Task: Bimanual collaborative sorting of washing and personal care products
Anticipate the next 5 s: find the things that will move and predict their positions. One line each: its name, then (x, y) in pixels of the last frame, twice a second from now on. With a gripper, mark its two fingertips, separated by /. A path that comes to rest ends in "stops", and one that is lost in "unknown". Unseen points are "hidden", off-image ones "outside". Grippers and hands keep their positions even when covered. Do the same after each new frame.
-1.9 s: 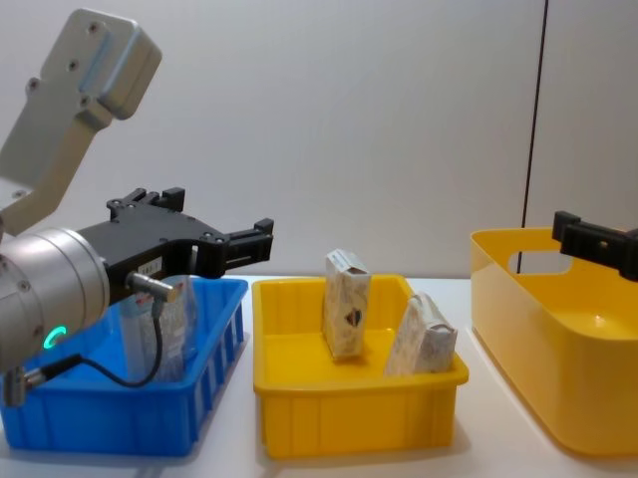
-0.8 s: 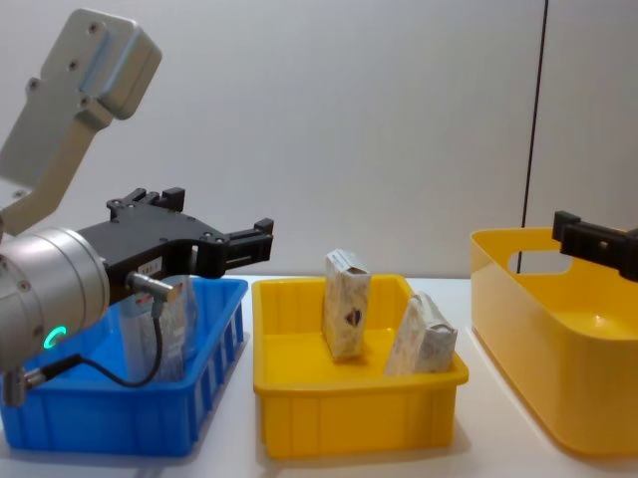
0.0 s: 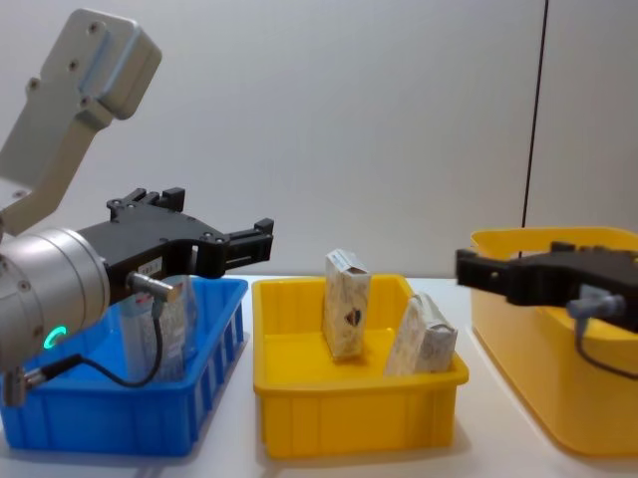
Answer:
white patterned soap packet: (419, 348) (419, 348) (419, 348) (419, 348) (418, 347) (400, 343) (399, 339) (424, 289) (449, 239) (474, 189) hidden
shallow yellow tray: (356, 362) (356, 362) (356, 362) (356, 362) (354, 361) (333, 360) (344, 358) stops
right gripper: (463, 266)/(560, 256) (416, 303)/(509, 297) (395, 324)/(486, 317) (375, 345)/(464, 338) (377, 348)/(458, 341) (384, 342)/(423, 338) (383, 339)/(415, 334) (408, 289)/(439, 284) (433, 240)/(463, 235) (459, 190)/(487, 185) (493, 211)/(532, 206)

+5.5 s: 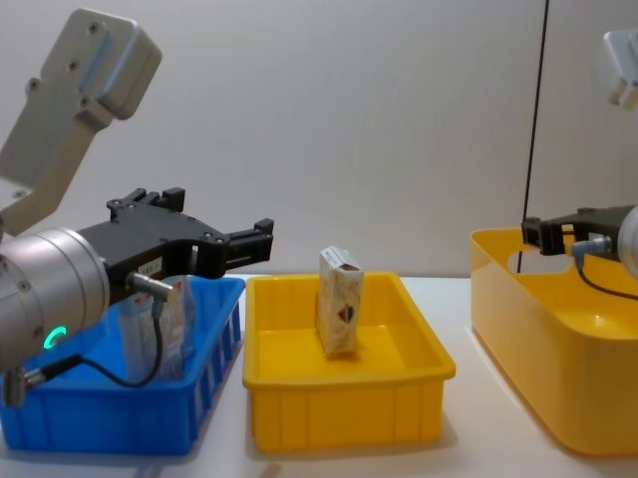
left gripper: (175, 201)/(265, 239) (175, 201)/(265, 239) (175, 201)/(265, 239) (156, 201)/(241, 236) (137, 201)/(217, 233) (125, 205)/(201, 234) (124, 213)/(197, 240) (121, 226)/(193, 250) (120, 241)/(191, 265) (130, 263)/(200, 289) (141, 280)/(194, 302)
right gripper: (527, 231)/(576, 226) (516, 224)/(606, 209) (507, 189)/(599, 172) (505, 181)/(597, 165) (504, 173)/(595, 157) (502, 168)/(594, 152) stops

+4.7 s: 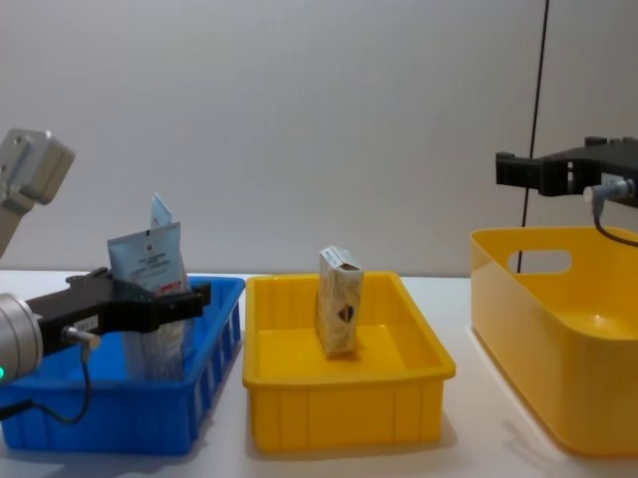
blue and white cleanser tube: (152, 317) (152, 317) (153, 309) (158, 289) (172, 219) (214, 181) (263, 160) (306, 160) (321, 157) (326, 156) (327, 156)
left gripper: (135, 272)/(203, 299) (145, 286)/(187, 304) (151, 285)/(178, 298) (152, 263)/(179, 274) (167, 192)/(194, 203) (212, 155)/(237, 165) (263, 134)/(286, 143) (307, 134)/(329, 142) (322, 131)/(344, 140) (327, 130)/(349, 139) (328, 130)/(350, 139)
right gripper: (501, 167)/(594, 151) (501, 167)/(594, 151) (501, 167)/(594, 151) (501, 167)/(594, 151) (501, 167)/(594, 151) (501, 167)/(594, 151) (501, 167)/(594, 151) (498, 170)/(590, 154) (473, 186)/(560, 167) (423, 211)/(502, 188) (369, 234)/(440, 208)

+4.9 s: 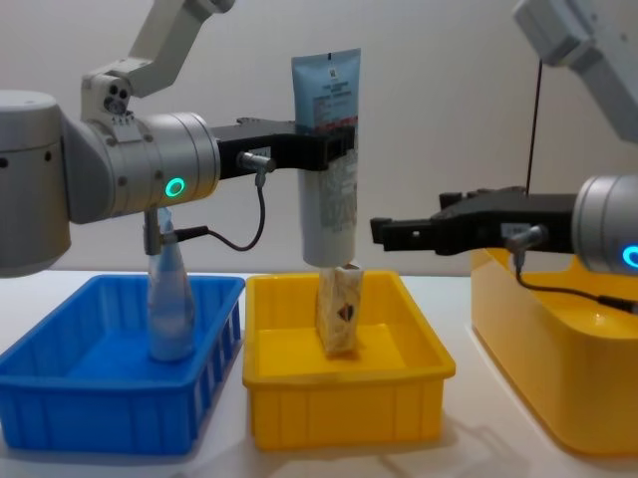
blue and white cleanser tube: (327, 156) (327, 156) (327, 156) (327, 156) (327, 158) (335, 152) (342, 146) (400, 136) (485, 143) (563, 163) (620, 200)
left gripper: (328, 130)/(350, 139) (328, 130)/(350, 139) (328, 130)/(350, 139) (328, 130)/(350, 139) (328, 130)/(350, 139) (315, 129)/(361, 141) (303, 128)/(372, 143) stops
right gripper: (376, 232)/(448, 205) (343, 241)/(412, 218) (311, 248)/(378, 225) (298, 248)/(358, 227) (284, 250)/(320, 236) (291, 242)/(327, 229) (299, 235)/(335, 222) (352, 223)/(389, 212) (435, 224)/(473, 214) (518, 240)/(555, 230) (577, 256)/(618, 245)

